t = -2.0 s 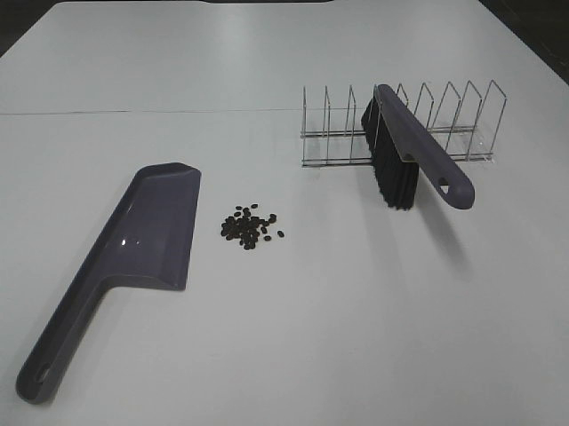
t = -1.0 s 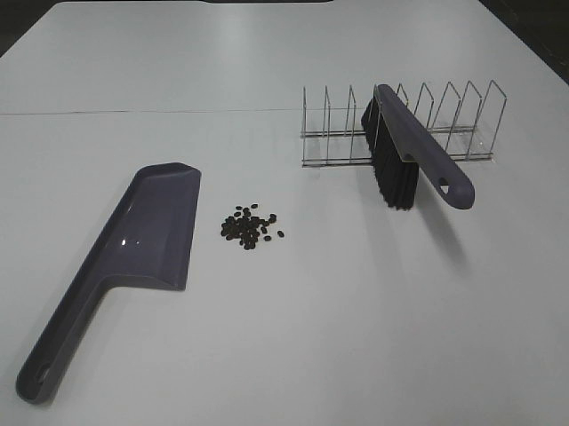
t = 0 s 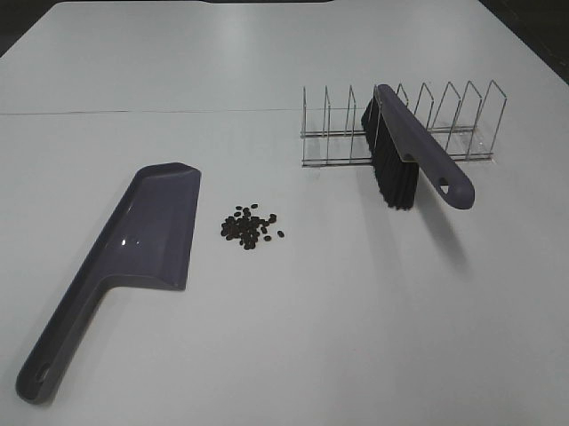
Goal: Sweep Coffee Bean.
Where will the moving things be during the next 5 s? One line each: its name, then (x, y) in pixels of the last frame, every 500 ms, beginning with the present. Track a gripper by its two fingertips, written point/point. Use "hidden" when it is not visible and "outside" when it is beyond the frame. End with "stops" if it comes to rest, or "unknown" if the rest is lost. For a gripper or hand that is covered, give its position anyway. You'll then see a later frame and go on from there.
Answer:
left gripper: outside outside outside outside outside outside (0, 279)/(83, 296) (17, 287)/(94, 297) (33, 298)/(105, 307) (48, 301)/(101, 309) (60, 300)/(94, 307)

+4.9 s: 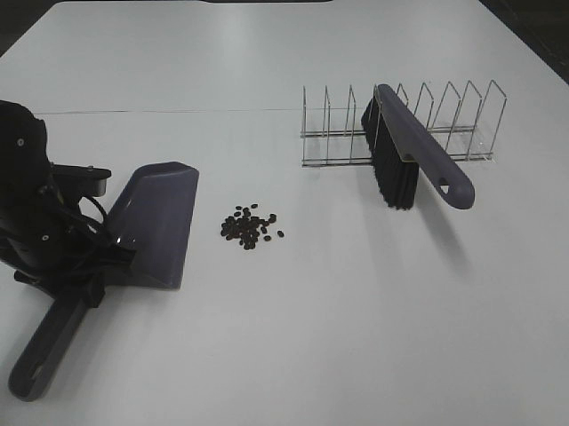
right gripper: outside outside outside outside (550, 154)/(567, 160) (470, 131)/(530, 136) (398, 122)/(478, 129) (367, 148)/(442, 150) (367, 164)/(427, 160) (392, 159)/(428, 156) (396, 150)/(432, 145)

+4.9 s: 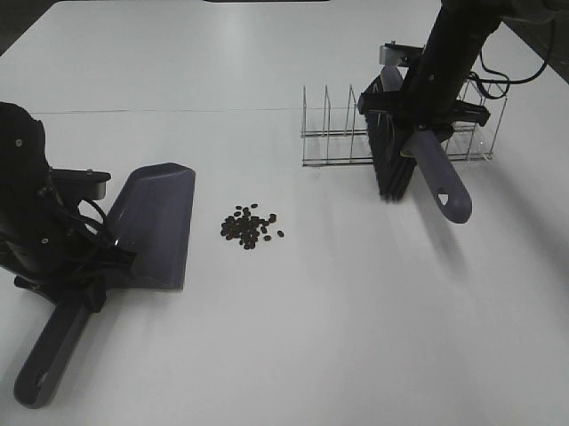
purple brush with black bristles: (410, 144) (416, 131) (406, 183) (376, 212) (332, 224) (261, 227) (181, 227) (172, 202) (255, 177) (320, 200) (302, 228)
pile of coffee beans: (248, 227) (248, 227) (248, 227) (248, 227) (248, 227) (206, 230) (149, 233) hidden (130, 233) stops
left gripper: (60, 304)/(97, 311) (53, 310)/(90, 318) stops
right gripper: (396, 154)/(431, 149) (397, 145)/(432, 136) (385, 197)/(419, 183) (356, 227)/(388, 211) (314, 241)/(345, 227) (242, 242)/(278, 235) (159, 237)/(203, 241) (154, 207)/(198, 207) (238, 187)/(275, 178) (305, 213)/(337, 197) (285, 247)/(319, 232)

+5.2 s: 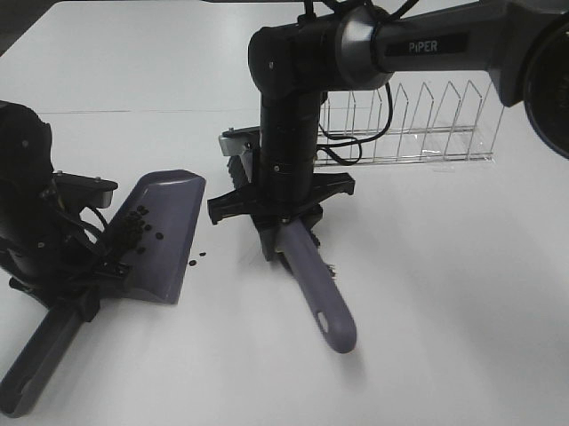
purple dustpan: (116, 271) (116, 271) (116, 271) (116, 271) (116, 271) (116, 271) (113, 274) (97, 287) (87, 299) (95, 305) (95, 305)
purple brush with black bristles: (288, 236) (209, 249) (157, 197) (243, 201) (224, 225) (166, 225) (165, 170) (195, 134) (232, 164) (283, 248) (238, 287)
pile of coffee beans: (130, 233) (130, 233) hidden (128, 233) (128, 233) hidden hidden (106, 247) (97, 259) (105, 265) hidden
left gripper: (52, 310)/(89, 321) (52, 310)/(89, 321) (52, 310)/(89, 321) (52, 310)/(89, 321) (52, 310)/(89, 321) (52, 310)/(89, 321) (48, 314)/(84, 326) (23, 329)/(57, 342) (6, 343)/(39, 357) (13, 348)/(47, 363) (14, 348)/(48, 364)
right gripper: (269, 258)/(306, 244) (182, 259)/(227, 257) (140, 202)/(187, 200) (229, 215)/(265, 201) (207, 244)/(245, 229) (150, 244)/(191, 230) (152, 185)/(193, 173) (180, 150)/(220, 137) (213, 178)/(253, 162) (258, 262)/(296, 242) (214, 297)/(254, 280)

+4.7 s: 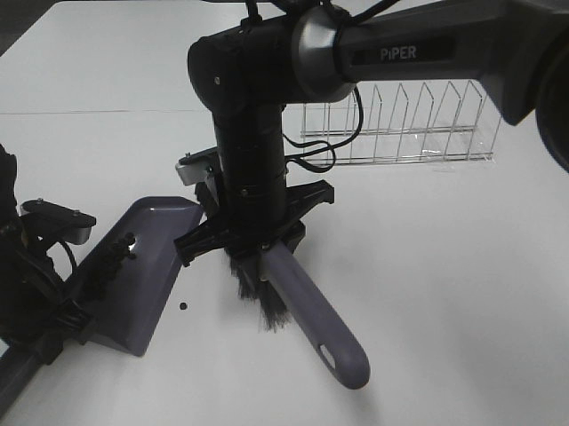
purple dustpan: (95, 305) (94, 305) (95, 302) (101, 295) (102, 291) (107, 280) (110, 274) (113, 275) (116, 277) stops
purple brush with black bristles: (276, 275) (205, 298) (154, 295) (165, 236) (210, 217) (289, 180) (342, 156) (370, 150) (404, 151) (424, 167) (443, 183)
pile of coffee beans: (106, 265) hidden hidden (101, 268) (102, 263) (106, 251) (108, 243) (110, 245) (111, 247) stops
left gripper: (13, 348)/(47, 364) (14, 348)/(49, 364) (17, 348)/(53, 363) (24, 347)/(61, 359) (27, 344)/(66, 356) (38, 329)/(77, 339) (44, 320)/(84, 329) (49, 324)/(89, 331) (54, 328)/(95, 333) stops
right gripper: (251, 285)/(288, 264) (183, 308)/(224, 294) (134, 303)/(179, 295) (143, 238)/(191, 232) (189, 227)/(235, 212) (269, 190)/(313, 175) (322, 168)/(365, 152) (351, 162)/(393, 146) (387, 162)/(429, 148) (407, 177)/(448, 163) (426, 191)/(466, 178)

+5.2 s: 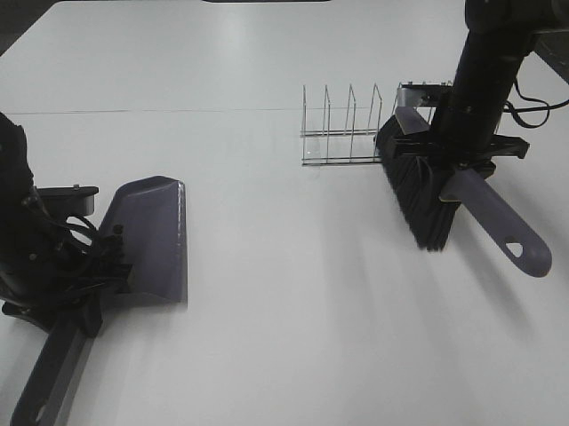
purple dustpan: (114, 280) (114, 280) (112, 284) (112, 284) (115, 280) (128, 264) (139, 249) (146, 251) stops
purple brush with black bristles: (451, 189) (435, 184) (409, 155) (399, 142) (399, 140) (401, 139) stops
pile of coffee beans: (108, 250) (108, 250) (107, 253) (107, 253) (109, 250) (117, 238) (128, 225) (135, 229) stops
left gripper: (51, 332)/(92, 337) (51, 332)/(92, 337) (48, 337)/(89, 342) (47, 337)/(89, 343) (51, 334)/(93, 338) (67, 318)/(108, 321) (80, 299)/(120, 302) (87, 302)/(132, 303) (82, 308)/(144, 304) outside outside
right gripper: (434, 197)/(474, 184) (418, 193)/(458, 180) (394, 161)/(432, 154) (383, 146)/(423, 141) (366, 128)/(417, 124) (367, 103)/(414, 109) (365, 98)/(413, 105) (367, 87)/(416, 95) (373, 85)/(424, 92) (397, 76)/(452, 83) (420, 68)/(480, 74)

